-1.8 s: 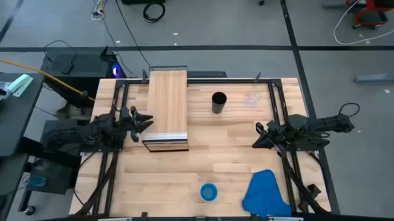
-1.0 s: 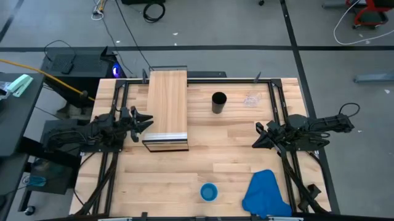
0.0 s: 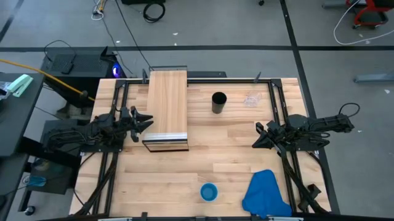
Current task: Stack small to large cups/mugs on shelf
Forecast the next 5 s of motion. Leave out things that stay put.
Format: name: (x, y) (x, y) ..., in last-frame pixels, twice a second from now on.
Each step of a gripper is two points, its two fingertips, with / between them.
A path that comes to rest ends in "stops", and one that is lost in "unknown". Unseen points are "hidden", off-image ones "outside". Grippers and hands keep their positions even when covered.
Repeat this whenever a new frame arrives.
robot's left gripper: (153, 117)/(154, 122) (153, 117)/(154, 122) (153, 117)/(154, 122) (153, 117)/(154, 122) (143, 107)/(141, 111) (130, 98)/(128, 101) (93, 90)/(89, 95) (128, 90)/(125, 95) (171, 138)/(170, 141) (158, 156)/(160, 157) (144, 161)/(147, 163)
robot's right gripper: (252, 147)/(252, 146) (252, 147)/(252, 146) (252, 147)/(252, 146) (251, 141)/(251, 140) (262, 118)/(262, 117) (270, 107)/(270, 106) (278, 97)/(277, 96) (276, 96)/(275, 96) (273, 98)/(272, 97) (261, 106)/(260, 105) (256, 108)/(256, 108)

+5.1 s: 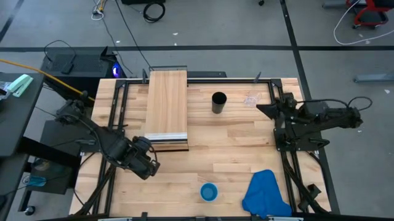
black cup: (219, 103) (219, 103) (219, 103) (219, 103) (219, 103) (219, 103) (218, 103) (215, 102) (210, 111) (191, 152) (183, 163)
robot's left gripper: (144, 161)/(147, 163) (144, 162)/(146, 164) (131, 162)/(132, 164) (125, 168)/(128, 170) (126, 173)/(129, 174) stops
robot's right gripper: (256, 105)/(256, 105) (241, 87)/(242, 87) (231, 86)/(232, 86) (225, 90)/(228, 88) (222, 95)/(225, 93) (221, 97)/(224, 95) (222, 97)/(222, 96) (221, 93)/(221, 93) (223, 103)/(223, 103) (198, 143)/(198, 143) (180, 160)/(180, 160)

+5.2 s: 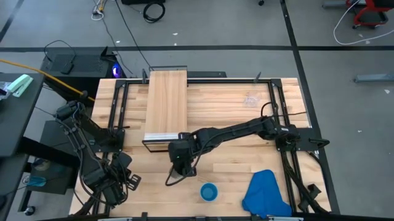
robot's left gripper: (128, 172)/(128, 173) (128, 172)/(128, 173) (129, 172)/(129, 172) (129, 172)/(129, 172) (129, 172)/(129, 172) (128, 172)/(130, 172) (128, 171)/(130, 172) (128, 171)/(130, 172) (132, 169)/(133, 170) (134, 169)/(135, 170) (139, 179)/(140, 180)
robot's right gripper: (180, 160)/(180, 160) (181, 158)/(181, 158) (182, 158)/(182, 158) (183, 159)/(182, 159) (182, 161)/(181, 158) (181, 160)/(180, 158) (180, 159)/(179, 155) (183, 155)/(183, 151) (213, 146)/(213, 141) (224, 170)/(226, 165) (229, 177)/(230, 172)

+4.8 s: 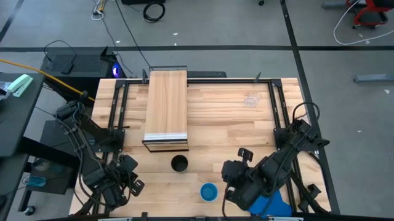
blue cup: (209, 192) (209, 192) (209, 192) (209, 192) (209, 192) (209, 192) (203, 195) (182, 182) (184, 192) (183, 187) (182, 188)
robot's left gripper: (137, 176)/(138, 177) (140, 185)/(142, 186) (140, 185)/(143, 189) (141, 187)/(145, 191) stops
robot's right gripper: (226, 175)/(227, 170) (220, 193)/(221, 187) (216, 183)/(219, 177) (213, 187)/(216, 181) (211, 190)/(214, 184) (213, 189)/(216, 185) (208, 188)/(209, 188) (188, 172)/(188, 172) (187, 183)/(187, 183) (185, 179)/(185, 179) (185, 180)/(185, 179)

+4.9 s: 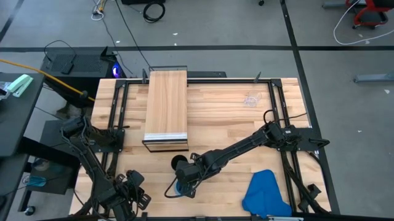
robot's right gripper: (185, 180)/(185, 178) (181, 183)/(182, 181) (181, 184)/(182, 180) (181, 185)/(182, 180) (185, 181)/(186, 177) (204, 179)/(205, 175) (225, 132)/(228, 129) (246, 84)/(250, 83) (245, 91)/(248, 91) stops

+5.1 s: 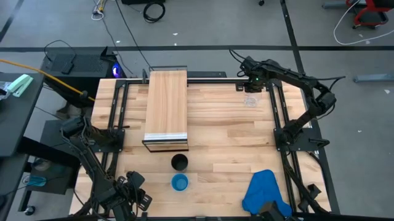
clear plastic cup: (252, 99) (262, 102) (263, 104) (262, 104) (262, 104) (262, 104) (262, 104) (263, 104) (265, 105) stops
robot's right gripper: (247, 92)/(250, 92) (247, 95)/(250, 95) (253, 101)/(256, 101) (257, 96)/(261, 96) (256, 98)/(259, 97) (255, 100)/(257, 99) (252, 100)/(256, 99) (256, 103)/(260, 101) (258, 101)/(262, 100) (261, 102)/(265, 100) (262, 102)/(266, 101)

